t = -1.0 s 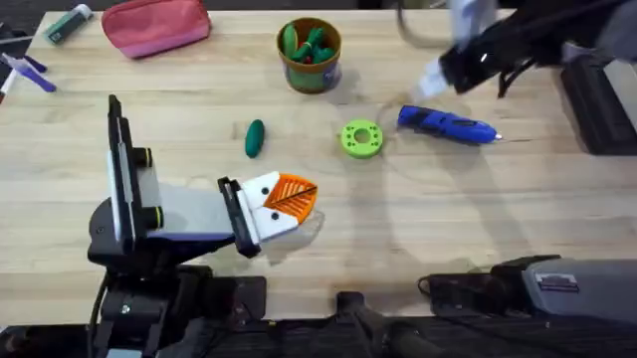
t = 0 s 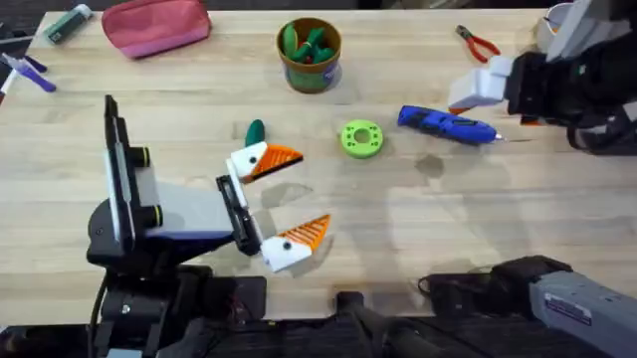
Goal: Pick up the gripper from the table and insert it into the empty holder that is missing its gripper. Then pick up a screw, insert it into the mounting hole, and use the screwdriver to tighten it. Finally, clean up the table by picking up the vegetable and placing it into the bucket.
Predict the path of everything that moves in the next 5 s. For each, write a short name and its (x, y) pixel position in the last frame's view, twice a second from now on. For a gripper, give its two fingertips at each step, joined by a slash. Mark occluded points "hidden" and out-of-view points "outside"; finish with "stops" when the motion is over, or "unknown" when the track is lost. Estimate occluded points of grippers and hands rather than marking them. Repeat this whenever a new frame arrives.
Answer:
dark green toy cucumber: (255, 138) (255, 138) (255, 138) (255, 138) (255, 138) (255, 138) (255, 138) (255, 138) (254, 138) (249, 137) (247, 106)
left gripper: (303, 157)/(330, 215) (258, 138)/(300, 179) (214, 119)/(270, 143) (169, 99)/(240, 106) (198, 116)/(258, 124) (209, 123)/(264, 131) (219, 129)/(270, 138) (228, 134)/(275, 143) (232, 135)/(272, 143) (240, 136)/(261, 143) (239, 103)/(260, 112)

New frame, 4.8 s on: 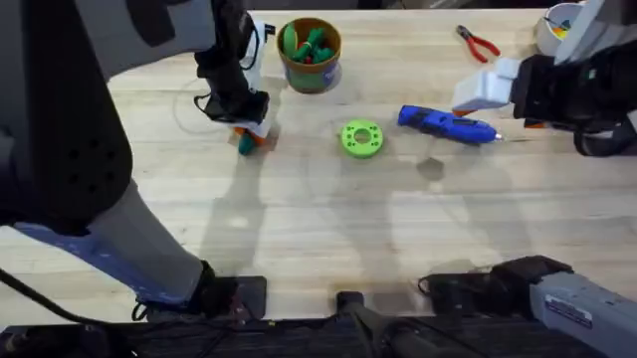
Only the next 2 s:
dark green toy cucumber: (248, 136) (247, 60) (287, 18) (297, 32) (307, 47)
left gripper: (240, 135)/(260, 144) (238, 55)/(260, 64) (279, 9)/(301, 17) (266, 16)/(305, 27) (254, 23)/(310, 38)

